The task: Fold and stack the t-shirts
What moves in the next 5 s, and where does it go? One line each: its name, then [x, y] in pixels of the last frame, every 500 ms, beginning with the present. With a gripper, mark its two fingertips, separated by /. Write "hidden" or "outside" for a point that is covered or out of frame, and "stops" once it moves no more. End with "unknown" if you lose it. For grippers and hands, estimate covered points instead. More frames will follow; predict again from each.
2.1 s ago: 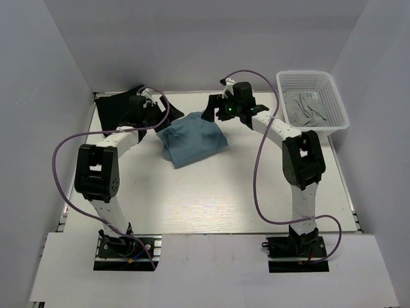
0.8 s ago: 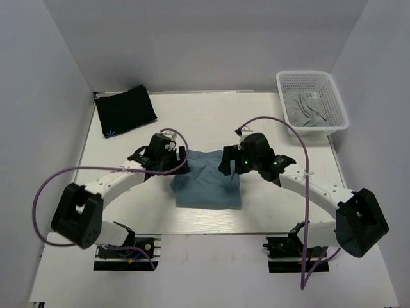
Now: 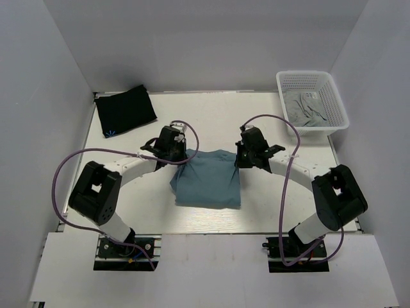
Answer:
blue t-shirt: [207, 180] [205, 174] [202, 167] [202, 163] [202, 163] [204, 164] [209, 165] [209, 169] stops
robot's left gripper: [187, 159]/[187, 159] [183, 149]/[183, 149] [177, 149]/[177, 149] [166, 147]/[182, 139] [168, 166]/[185, 159] [180, 171]/[181, 171] [188, 171]/[190, 170] [187, 179]/[189, 178] [173, 165]/[186, 160] [179, 165]/[180, 165] [176, 162]/[176, 162]
robot's right gripper: [236, 163]/[236, 163] [236, 152]/[236, 152] [232, 146]/[232, 146] [222, 136]/[238, 136] [224, 145]/[240, 145] stops

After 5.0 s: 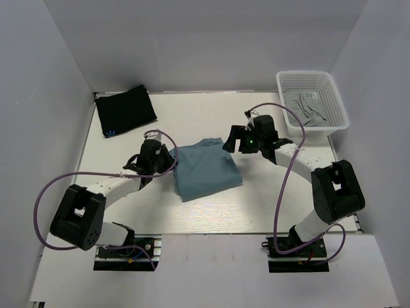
blue t-shirt: [206, 169] [204, 169] [206, 168] [209, 167] [201, 153] [181, 130] [151, 100] [139, 94] [134, 101] [132, 107] [131, 108]
robot's left gripper: [176, 162]/[176, 162] [163, 168]/[176, 161] [166, 177]/[183, 170] [184, 170]/[190, 168] [182, 155]/[185, 155] [164, 113]/[167, 114] [140, 86]/[143, 86] [129, 75]/[132, 75] [112, 95]/[114, 95] [94, 107]/[114, 106] [103, 110]/[122, 103]
robot's right gripper: [224, 147]/[239, 147] [223, 149]/[238, 149] [226, 149]/[241, 149] [226, 152]/[241, 152] [232, 150]/[248, 150] [235, 150]/[252, 151] [234, 151]/[251, 152] [231, 148]/[247, 149] [228, 148]/[245, 149] [228, 150]/[244, 151] [226, 153]/[242, 153]

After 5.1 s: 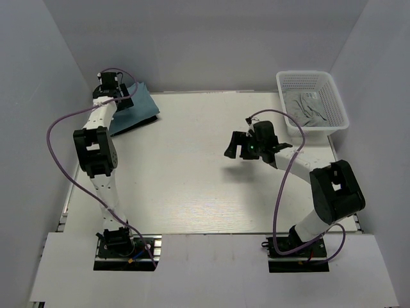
robot's left gripper: [109, 113]/[127, 106] [111, 114]/[130, 111] [112, 106]/[130, 109] [115, 101]/[130, 107] [123, 98]/[137, 107] [128, 98]/[142, 107] [108, 79]/[128, 81] [131, 73]/[147, 71] [153, 105]/[167, 103] [149, 114]/[164, 115] [137, 99]/[154, 101]
robot's right gripper: [225, 153]/[241, 154] [225, 154]/[240, 155] [225, 153]/[241, 154] [225, 148]/[241, 150] [227, 143]/[243, 144] [229, 143]/[246, 144] [230, 143]/[246, 144] [233, 147]/[250, 146] [233, 151]/[250, 151] stops

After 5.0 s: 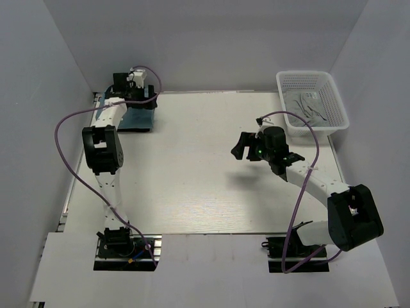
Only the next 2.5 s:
robot's left gripper: [140, 103]/[157, 104] [121, 83]/[139, 84] [111, 99]/[128, 98] [110, 97]/[126, 96] [106, 95]/[124, 88] [147, 166]/[163, 161]
robot's right gripper: [232, 150]/[249, 150] [231, 150]/[248, 150] [230, 145]/[247, 146] [228, 148]/[245, 149] [231, 149]/[247, 149] [238, 167]/[253, 167]

